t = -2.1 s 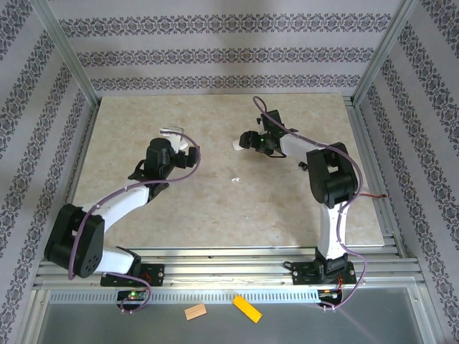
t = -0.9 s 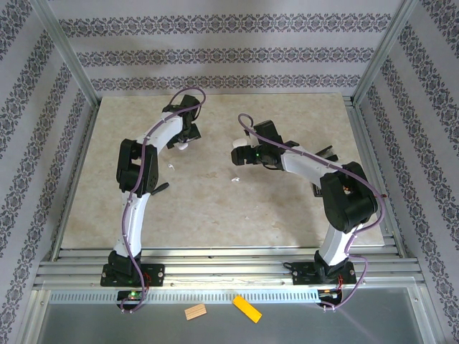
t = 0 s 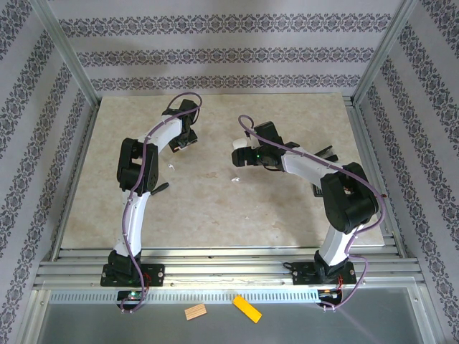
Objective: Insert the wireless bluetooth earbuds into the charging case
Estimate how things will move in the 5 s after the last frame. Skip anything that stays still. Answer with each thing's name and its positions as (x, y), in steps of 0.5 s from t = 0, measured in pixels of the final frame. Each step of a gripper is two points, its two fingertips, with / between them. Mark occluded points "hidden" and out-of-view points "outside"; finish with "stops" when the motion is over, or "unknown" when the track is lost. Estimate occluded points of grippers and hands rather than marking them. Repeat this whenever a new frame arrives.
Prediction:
white charging case: (182, 145) (182, 145) hidden hidden (223, 142) (226, 144) (232, 142) (226, 149) stops
robot's left gripper: (176, 148)/(187, 143) (176, 148)/(184, 145) (187, 133)/(195, 137) (212, 133)/(218, 141) (220, 137)/(224, 147) (220, 142)/(225, 153) (215, 142)/(230, 165) (223, 151)/(228, 167) (226, 151)/(227, 161) (227, 154)/(227, 157) (224, 151)/(225, 155)
robot's right gripper: (236, 158)/(254, 156) (236, 156)/(254, 154) (239, 146)/(256, 145) (234, 149)/(249, 146) (227, 148)/(237, 144) (228, 148)/(230, 147) (238, 145)/(239, 143) (234, 153)/(234, 150) (234, 156)/(234, 153) (233, 158)/(233, 150) (231, 151)/(233, 141)

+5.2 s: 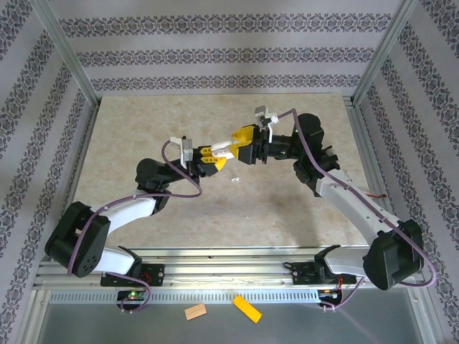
white charging case: (222, 150) (221, 150) (209, 145) (199, 145) (190, 145) (188, 146) (189, 146) stops
white earbud: (235, 179) (235, 179) (235, 179) (235, 179) (235, 179) (235, 179) (235, 179) hidden hidden (247, 201) (247, 200)
robot's left gripper: (224, 153)/(224, 157) (222, 155)/(223, 158) (208, 149)/(211, 152) (196, 150)/(199, 153) (187, 149)/(190, 151) (188, 150)/(190, 152) (189, 151)/(192, 152) stops
robot's right gripper: (230, 147)/(233, 136) (230, 141)/(237, 127) (243, 133)/(258, 126) (231, 163)/(247, 164) (230, 171)/(241, 173) (230, 174)/(240, 175) (229, 176)/(238, 177) (231, 178)/(237, 179) (234, 180)/(239, 180) (243, 195)/(248, 194) (244, 195)/(251, 192)

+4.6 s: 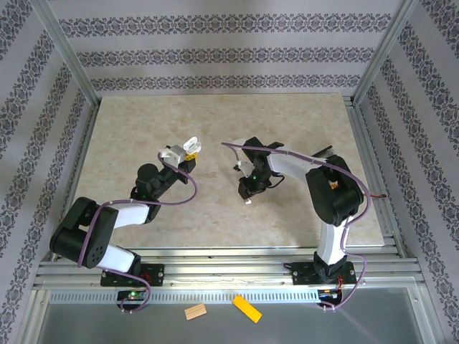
robot's right gripper: (244, 197)/(248, 195) (245, 192)/(252, 190) (249, 201)/(256, 200) (243, 198)/(248, 198) (234, 194)/(238, 192) (241, 204)/(245, 199) (240, 200)/(250, 197) (226, 205)/(236, 206) (233, 200)/(243, 200) (242, 193)/(252, 194) (249, 190)/(261, 192)

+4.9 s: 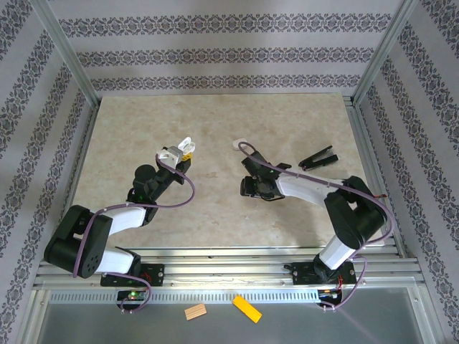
robot's right gripper: (246, 190)/(258, 192) (248, 190)/(258, 193) (238, 185)/(247, 186) (246, 187)/(256, 187) (244, 194)/(254, 193) (250, 196)/(258, 195) (248, 190)/(257, 189) stops

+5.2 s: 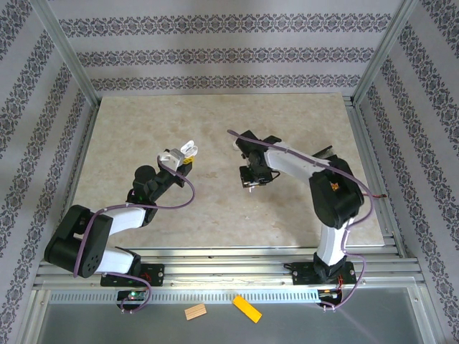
white charging case: (189, 150) (199, 152) (205, 157) (209, 162) (209, 161) (209, 160) (209, 160) (207, 155) stops
white earbud: (251, 188) hidden hidden hidden (213, 156) (211, 159) (210, 160) hidden hidden hidden hidden
robot's left gripper: (188, 154)/(191, 156) (198, 157)/(200, 159) (205, 164)/(207, 166) (209, 166)/(211, 169) (210, 164)/(211, 166) (210, 164)/(211, 166) (210, 163)/(211, 166) (208, 160)/(210, 162) stops
robot's right gripper: (248, 186)/(254, 185) (235, 158)/(241, 157) (219, 148)/(223, 146) (214, 150)/(218, 146) (214, 155)/(217, 151) (213, 158)/(216, 152) (208, 161)/(218, 150) (217, 147)/(228, 143) (210, 150)/(220, 148) (207, 150)/(215, 148) (209, 151)/(213, 150)

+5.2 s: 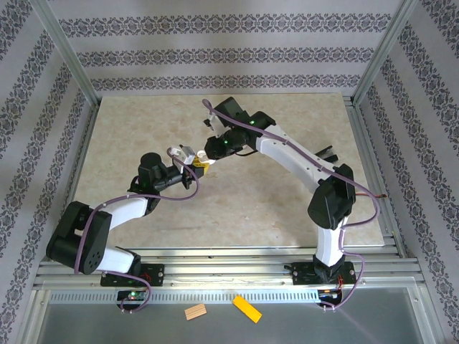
white charging case: (207, 158) (209, 163) (211, 165) (212, 165) (212, 164) (212, 159) (210, 156) (209, 154) (202, 147) (182, 138) (153, 125)
white earbud: hidden (210, 164) (212, 166) (212, 166) (212, 165) (213, 160) (211, 158) (210, 156) (203, 149) hidden hidden
robot's left gripper: (205, 160)/(207, 163) (209, 166)/(210, 169) (210, 168)/(211, 170) (211, 168)/(212, 170) (212, 167)/(213, 169) (212, 163)/(213, 166) (211, 159)/(212, 162) (210, 158)/(211, 161) (208, 157)/(209, 160) (175, 134)/(178, 135) (142, 126)/(145, 127)
robot's right gripper: (210, 154)/(214, 152) (212, 161)/(214, 158) (214, 163)/(216, 160) (215, 164)/(216, 161) (214, 167)/(216, 161) (217, 161)/(224, 149) (215, 155)/(226, 146) (214, 154)/(226, 146) (215, 154)/(227, 146) (202, 159)/(213, 148) (171, 175)/(181, 166)

